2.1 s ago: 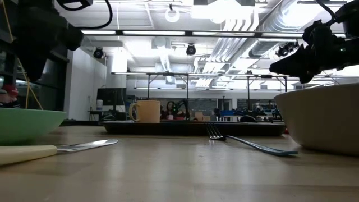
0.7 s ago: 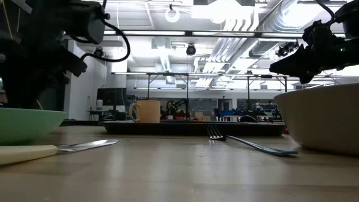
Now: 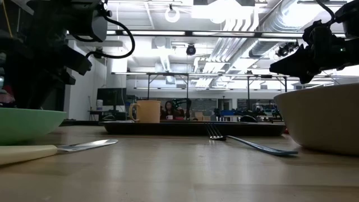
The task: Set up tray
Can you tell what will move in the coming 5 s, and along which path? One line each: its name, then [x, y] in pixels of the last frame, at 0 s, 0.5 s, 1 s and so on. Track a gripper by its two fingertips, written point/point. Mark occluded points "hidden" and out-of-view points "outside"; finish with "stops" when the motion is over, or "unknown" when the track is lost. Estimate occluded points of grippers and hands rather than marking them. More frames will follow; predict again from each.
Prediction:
green plate: [11, 126] [11, 126] [13, 126] [10, 127] [12, 120] [30, 83] [66, 50] [100, 45] [132, 47] [136, 43] [134, 52]
robot's left gripper: [32, 112]/[20, 109] [28, 119]/[16, 118] [20, 121]/[17, 121] [12, 120]/[12, 120] outside outside [35, 74]/[35, 73] [66, 68]/[66, 68] [77, 68]/[78, 67] [85, 61]/[86, 61] [77, 64]/[77, 64]
robot's right gripper: [271, 69]/[270, 70] [271, 69]/[270, 70] [271, 69]/[270, 70] [271, 69]/[270, 70] [270, 67]/[270, 68] [270, 65]/[270, 67] [272, 69]/[272, 72] [271, 61]/[270, 65] [261, 46]/[260, 52] [236, 45]/[236, 53] [220, 42]/[221, 54]

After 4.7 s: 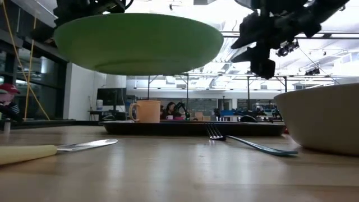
green plate: [139, 44] [132, 57] [143, 62] [152, 68] [161, 68] [169, 66] [176, 67] [182, 71] [185, 74] [187, 75] [192, 76]
robot's left gripper: [86, 61]/[86, 61] [78, 64]/[79, 64] [93, 67]/[94, 67] [97, 71]/[97, 71] [108, 75]/[109, 75] [114, 73]/[114, 73] [122, 71]/[122, 70] [125, 69]/[125, 69] [123, 70]/[128, 67] [123, 70]/[129, 66] [123, 65]/[128, 62]
robot's right gripper: [230, 48]/[231, 58] [216, 42]/[217, 54] [212, 55]/[214, 67] [211, 58]/[213, 69] [214, 67]/[217, 76] [214, 69]/[217, 78] [215, 74]/[217, 77] [218, 78]/[218, 79] [218, 79]/[218, 79] [219, 81]/[219, 81] [222, 85]/[222, 85]

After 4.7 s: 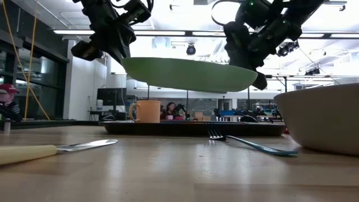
green plate: [189, 75] [194, 76] [199, 78] [202, 81] [204, 84] [205, 89] [202, 90] [194, 90] [190, 90] [190, 93] [192, 99]
robot's left gripper: [123, 68]/[129, 64] [118, 65]/[123, 61] [89, 75]/[95, 73] [82, 79]/[87, 79] [102, 67]/[105, 66] [105, 49]/[109, 47] [104, 53]/[107, 50] [99, 57]/[102, 54] [99, 53]/[101, 50] [97, 61]/[99, 58] [97, 61]/[99, 58]
robot's right gripper: [220, 83]/[220, 83] [222, 85]/[222, 85] [223, 88]/[223, 88] [227, 90]/[227, 90] [228, 91]/[228, 91] [230, 92]/[230, 92] [229, 91]/[229, 91] [215, 88]/[215, 88] [216, 90]/[216, 90] [217, 91]/[217, 91] [220, 97]/[220, 97]

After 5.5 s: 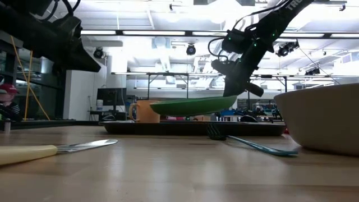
green plate: [194, 106] [193, 107] [191, 111] [189, 115] [190, 118] [189, 119] stops
robot's right gripper: [222, 102]/[222, 102] [221, 101]/[221, 101] [217, 107]/[217, 107] [219, 113]/[219, 113] [220, 115]/[220, 115] [220, 118]/[220, 118] [220, 117]/[220, 118] [218, 117]/[221, 118] [219, 115]/[222, 116] [235, 100]/[237, 101] [260, 94]/[261, 94]

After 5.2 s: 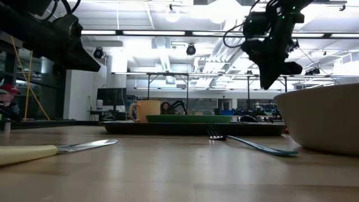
robot's right gripper: [261, 87]/[263, 88] [276, 71]/[278, 72] [291, 65]/[291, 66] [307, 62]/[308, 64] [321, 59]/[322, 61] [327, 70]/[328, 74] [332, 78]/[332, 82] outside outside [358, 115]/[358, 115] [353, 107]/[353, 107]

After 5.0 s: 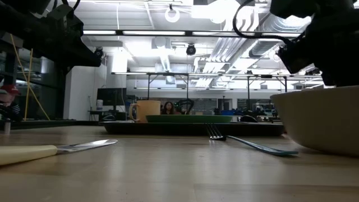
beige bowl: [336, 120] [298, 78] [261, 52] [233, 51] [212, 57] [196, 62] [185, 70] [186, 89] [187, 103] [187, 110] [188, 110]
robot's right gripper: [353, 107]/[353, 107] [311, 74]/[311, 74] [270, 56]/[270, 56] [248, 57]/[248, 57] [231, 67]/[231, 67] [213, 64]/[213, 64] [204, 72]/[204, 72] [204, 87]/[204, 87] [206, 100]/[206, 100] [205, 104]/[205, 104] [205, 104]/[205, 104]

